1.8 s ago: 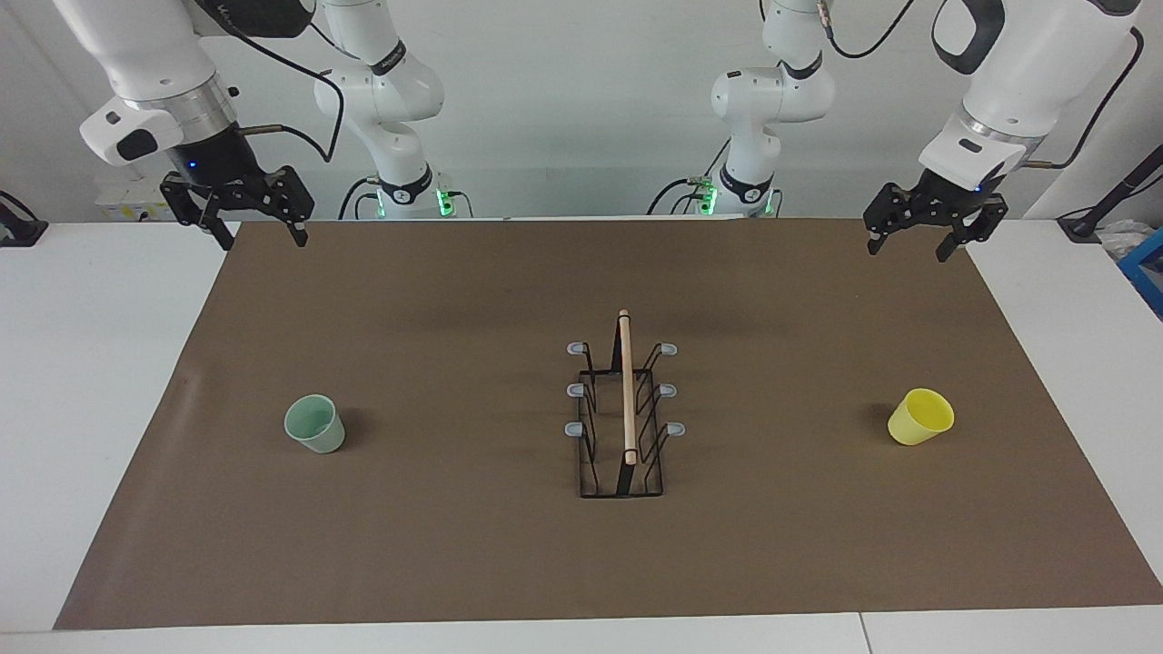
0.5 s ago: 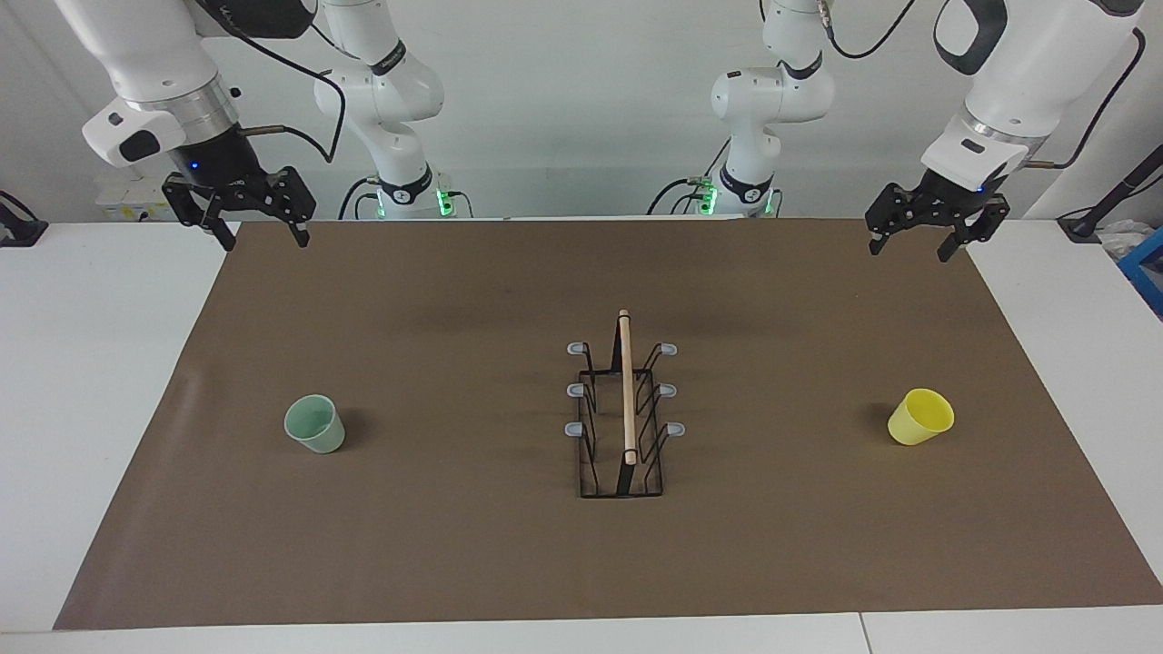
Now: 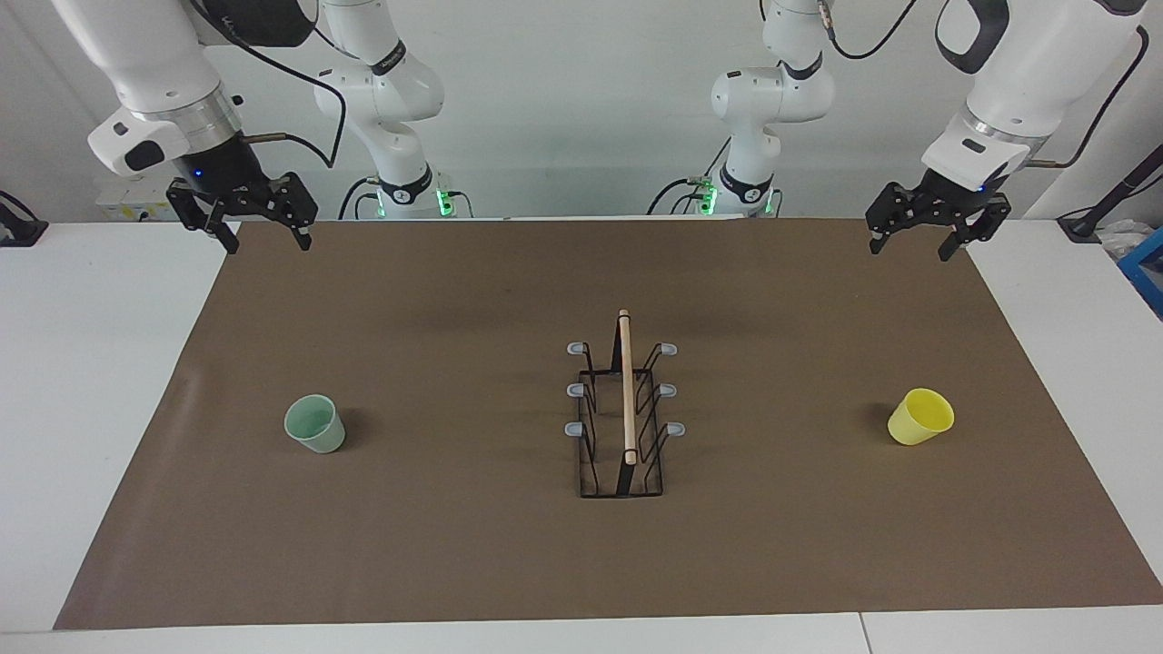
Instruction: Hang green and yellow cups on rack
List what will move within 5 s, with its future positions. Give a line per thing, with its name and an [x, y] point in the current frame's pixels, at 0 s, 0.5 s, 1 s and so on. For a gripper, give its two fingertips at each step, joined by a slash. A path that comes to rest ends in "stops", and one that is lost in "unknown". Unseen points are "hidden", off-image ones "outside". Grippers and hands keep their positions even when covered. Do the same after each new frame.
robot's left gripper: [878, 249]/[942, 255] [902, 283]/[959, 281] [924, 346]/[973, 330] [947, 389]/[975, 354] [973, 423]/[978, 376] [1005, 442]/[992, 393] [1007, 447]/[982, 398] [976, 446]/[944, 400] [955, 435]/[918, 393] [950, 433]/[910, 393] [943, 433]/[902, 393]
robot's right gripper: [237, 248]/[304, 246] [240, 249]/[308, 246] [238, 255]/[306, 253] [272, 296]/[340, 293] [283, 334]/[348, 324] [274, 341]/[336, 326] [258, 348]/[306, 317] [269, 365]/[303, 330] [294, 389]/[318, 350] [304, 409]/[319, 369] [321, 429]/[327, 388]

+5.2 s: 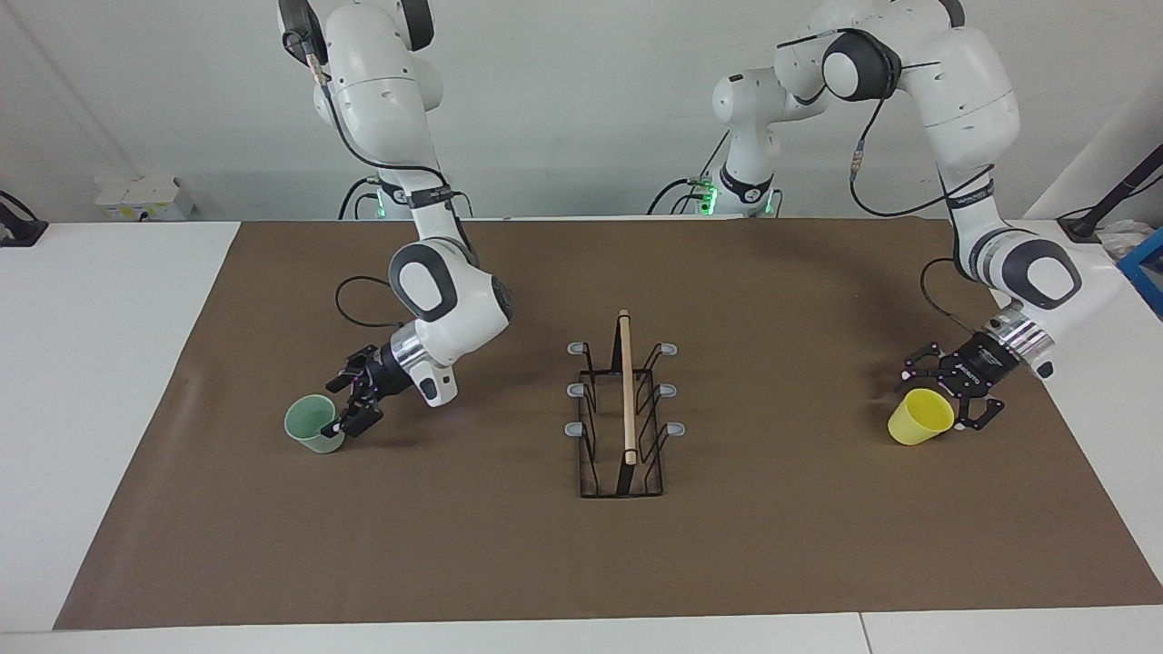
green cup: [314, 423] [314, 423] [314, 423] [314, 423] [314, 423] [313, 423] [309, 422] [308, 421] [305, 420] [302, 418] [307, 387]
yellow cup: [919, 416] [919, 416] [919, 416] [919, 418] [922, 424] [931, 417] [946, 398] [898, 365] [826, 337] [763, 338] [722, 333]
robot's left gripper: [940, 433]/[899, 394] [936, 435]/[894, 399] [934, 441]/[890, 404] [929, 443]/[886, 407] [920, 447]/[888, 421] [950, 460]/[913, 433] [968, 434]/[932, 406] [914, 394]/[895, 367] [835, 368]/[834, 342] [764, 363]/[777, 341] [723, 355]/[744, 336]
robot's right gripper: [324, 433]/[329, 392] [329, 438]/[332, 397] [334, 446]/[332, 405] [336, 447]/[333, 406] [336, 446]/[329, 405] [331, 447]/[323, 406] [315, 450]/[309, 409] [316, 450]/[310, 411] [311, 448]/[306, 419] [308, 446]/[305, 417] [315, 417]/[323, 388]

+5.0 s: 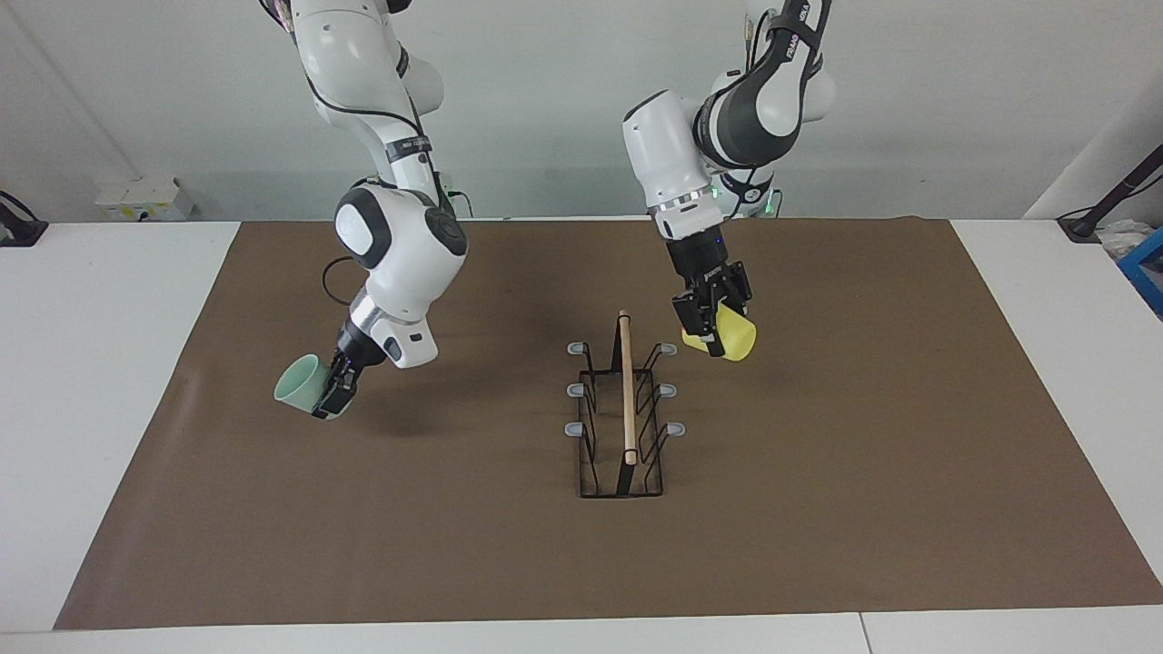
green cup: [307, 385] [365, 357] [412, 340] [460, 323] [511, 310] [537, 308] [554, 309] [568, 308] [574, 312] [578, 325] [587, 338]
yellow cup: [720, 332] [702, 331] [691, 334] [689, 338] [679, 340] [665, 340] [663, 355] [662, 365] stops
robot's left gripper: [721, 355]/[742, 336] [691, 349]/[720, 335] [686, 353]/[716, 339] [688, 355]/[716, 341] [681, 362]/[709, 348] [661, 354]/[688, 342] [650, 349]/[687, 333] [661, 342]/[700, 321] [688, 351]/[734, 326] [728, 370]/[781, 346] [782, 364]/[839, 346]
robot's right gripper: [318, 414]/[326, 385] [362, 380]/[381, 352] [406, 362]/[431, 332] [460, 349]/[487, 315] [505, 336]/[533, 298] [543, 329]/[571, 292] [546, 333]/[574, 297] [573, 324]/[597, 288] [574, 328]/[596, 295] [576, 340]/[598, 307] [588, 355]/[607, 323]

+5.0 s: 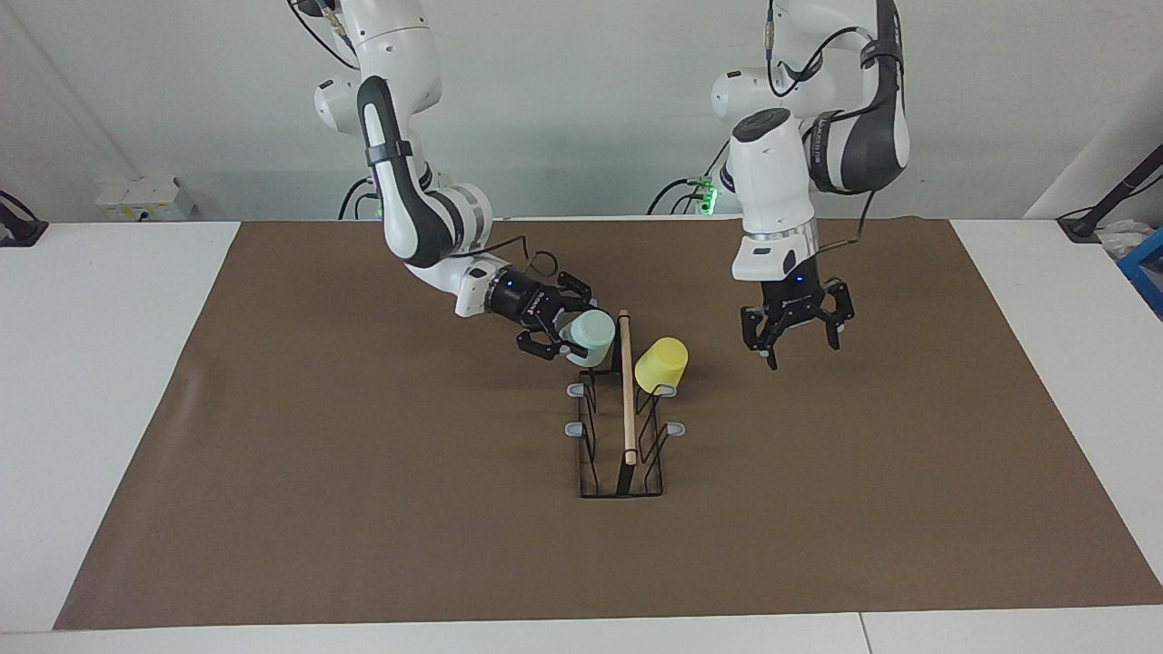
green cup: [587, 338] [587, 343] [578, 354] [576, 365] stops
robot's left gripper: [777, 366]/[834, 347] [826, 330]/[887, 325] [873, 279]/[939, 278] [878, 265]/[944, 267] [874, 260]/[938, 263] [883, 257]/[946, 260] [882, 252]/[945, 256] stops
robot's right gripper: [588, 353]/[608, 320] [587, 358]/[606, 326] [577, 363]/[605, 319] [558, 375]/[592, 336] [563, 370]/[598, 331] [550, 365]/[584, 326] [516, 371]/[546, 337] [460, 386]/[477, 357] [389, 385]/[391, 355] [323, 341]/[314, 308] [300, 305]/[316, 260]

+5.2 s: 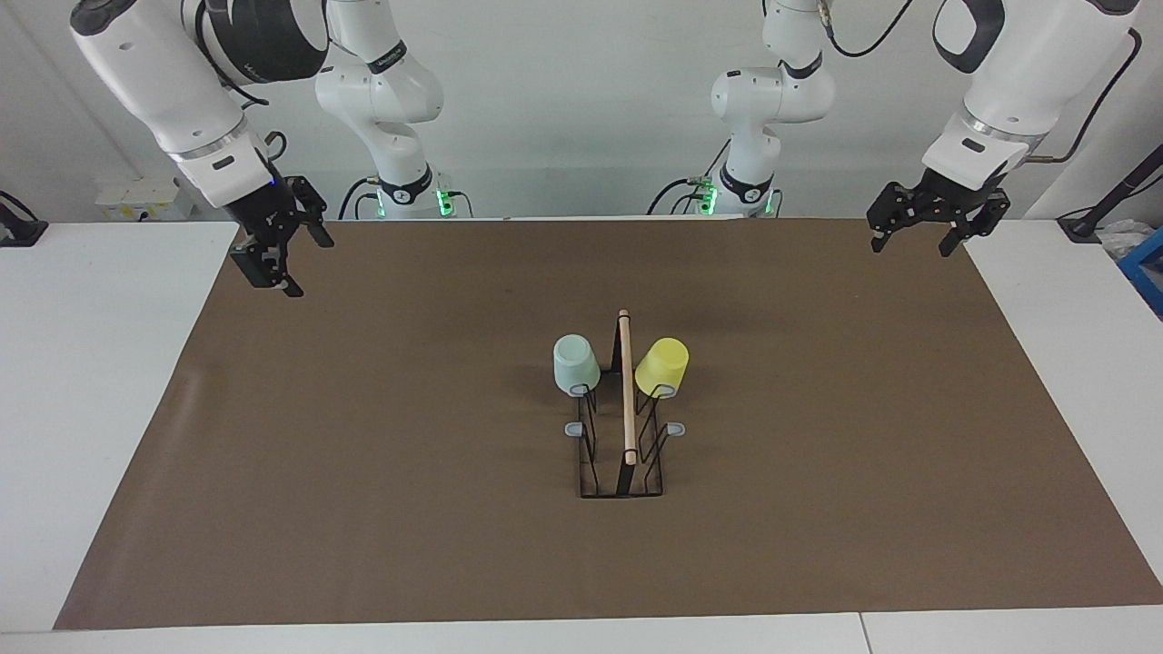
robot's left gripper: [880, 247]/[943, 250] [880, 247]/[943, 250] [880, 247]/[943, 250] [880, 247]/[943, 250] [880, 247]/[943, 250] [880, 247]/[943, 250] [880, 247]/[943, 250] [880, 247]/[943, 250] [883, 245]/[946, 248] [892, 224]/[957, 228] [893, 223]/[957, 226]
robot's right gripper: [298, 294]/[327, 248] [295, 273]/[349, 237] [292, 259]/[352, 241] [268, 231]/[331, 218] [233, 182]/[302, 172] [229, 202]/[297, 196] [234, 214]/[301, 213] [230, 227]/[297, 226] stops

